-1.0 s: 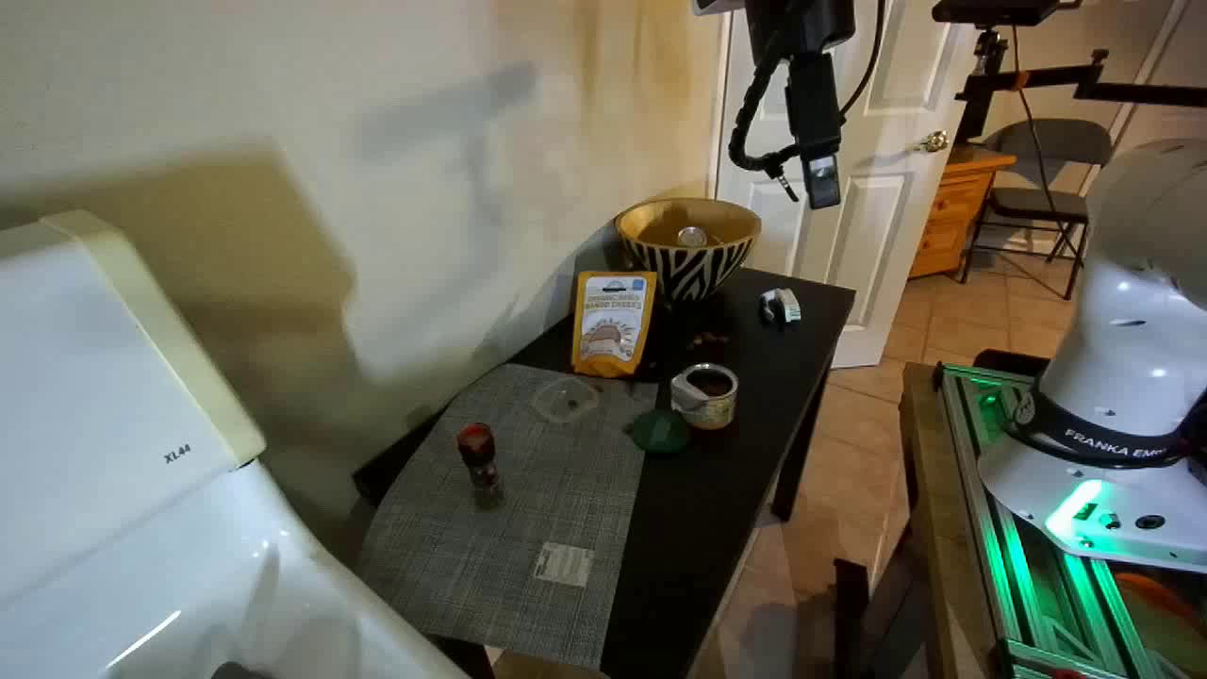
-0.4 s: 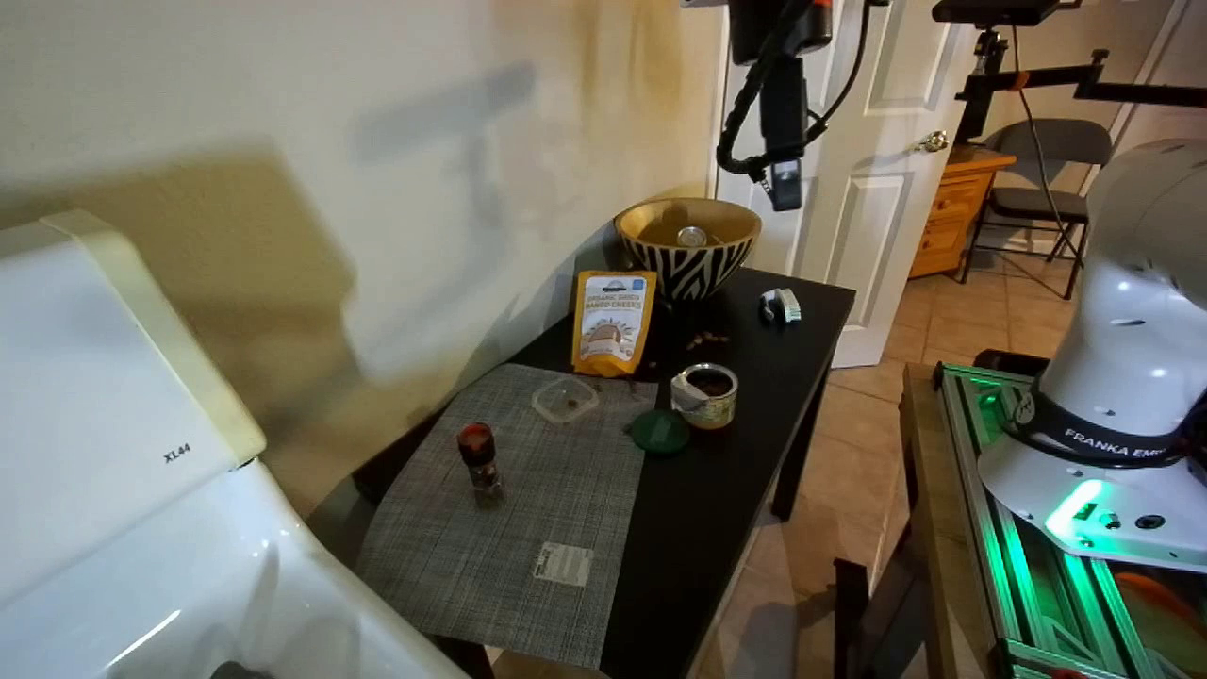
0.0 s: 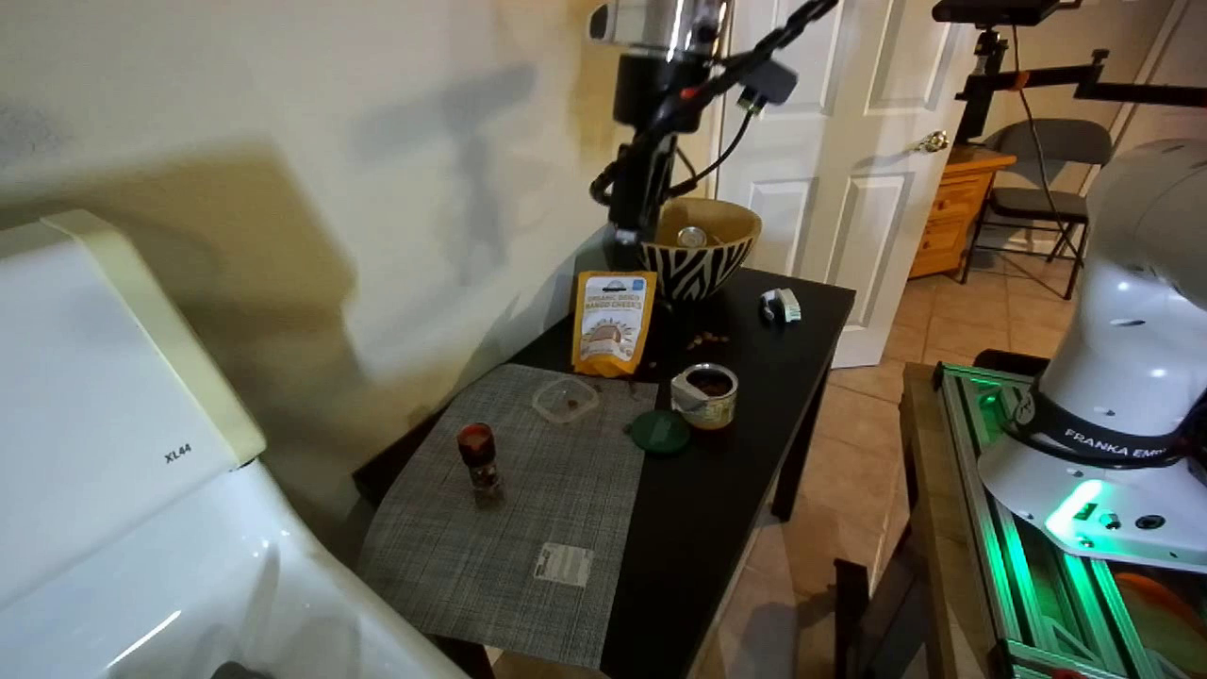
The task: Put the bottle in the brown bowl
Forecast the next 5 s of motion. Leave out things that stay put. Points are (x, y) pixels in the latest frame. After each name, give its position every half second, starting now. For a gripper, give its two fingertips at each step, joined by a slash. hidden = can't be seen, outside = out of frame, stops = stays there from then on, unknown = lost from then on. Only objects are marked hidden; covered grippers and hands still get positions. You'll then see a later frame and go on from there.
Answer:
small spice bottle with red cap: (481, 464) (481, 464) (481, 464) (481, 464) (481, 464) (481, 456) (481, 415) (565, 265) (625, 175) (653, 152) (704, 142)
gripper: (645, 239)/(628, 265) (568, 334)/(549, 376) (546, 351)/(524, 393) (504, 403)/(470, 450) (496, 409)/(460, 456) (486, 428)/(467, 455) (479, 405)/(460, 428) (559, 218)/(539, 236) (640, 147)/(619, 157) (659, 133)/(638, 142) (722, 114)/(700, 120)

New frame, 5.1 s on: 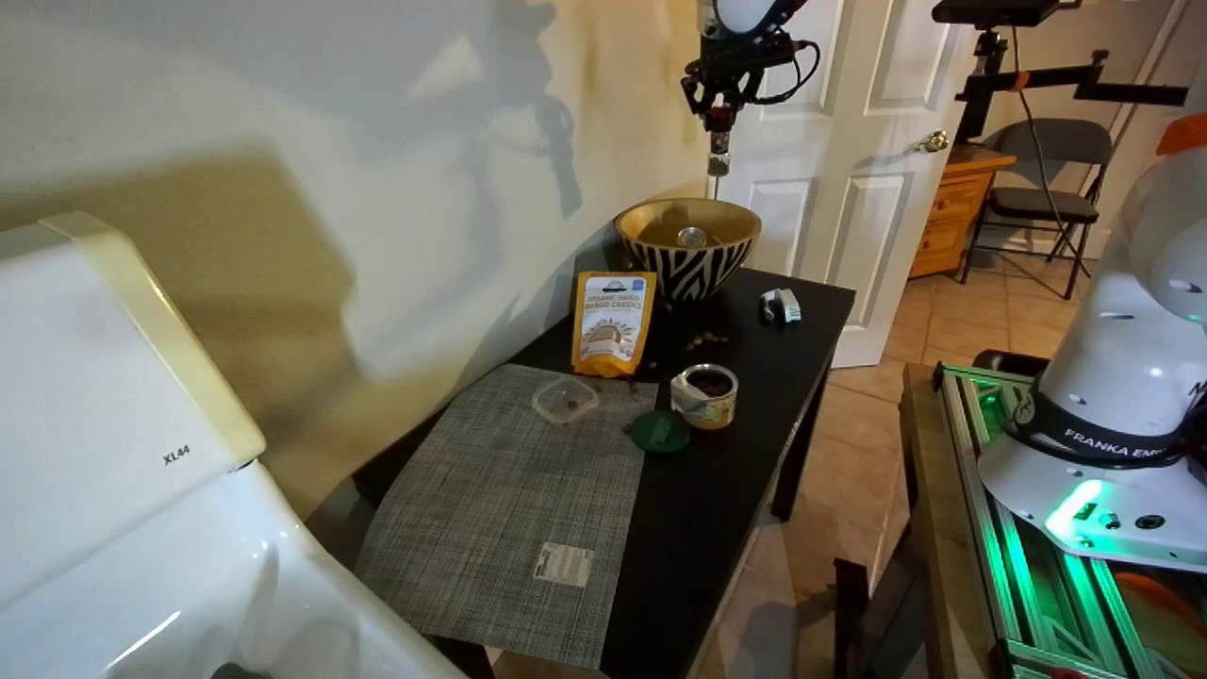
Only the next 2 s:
small spice bottle with red cap: (719, 140) (713, 180) (707, 221) hidden hidden
gripper: (731, 122)/(709, 127) (735, 168)/(714, 172) (719, 201)/(700, 207) (720, 171)/(685, 182) (756, 144)/(718, 167)

